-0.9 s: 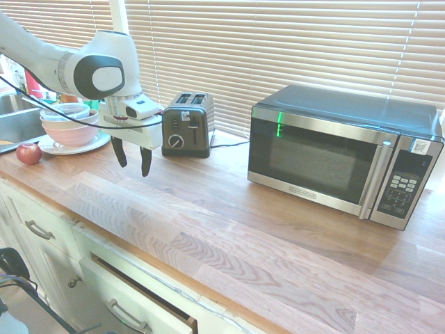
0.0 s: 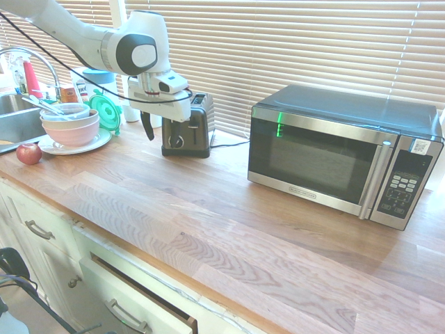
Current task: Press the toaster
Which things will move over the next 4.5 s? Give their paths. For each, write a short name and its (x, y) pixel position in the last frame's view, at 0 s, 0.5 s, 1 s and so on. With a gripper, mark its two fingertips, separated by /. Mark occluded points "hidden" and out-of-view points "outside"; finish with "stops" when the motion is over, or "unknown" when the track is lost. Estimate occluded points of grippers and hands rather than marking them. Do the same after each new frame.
gripper: (173, 144)/(153, 137) (184, 128)/(164, 122) (189, 124)/(170, 117) (193, 122)/(174, 116) (200, 124)/(181, 118) (195, 121)/(185, 118) (192, 120)/(190, 120) (189, 122)/(189, 122) (192, 121)/(192, 121) (195, 127)/(195, 127)

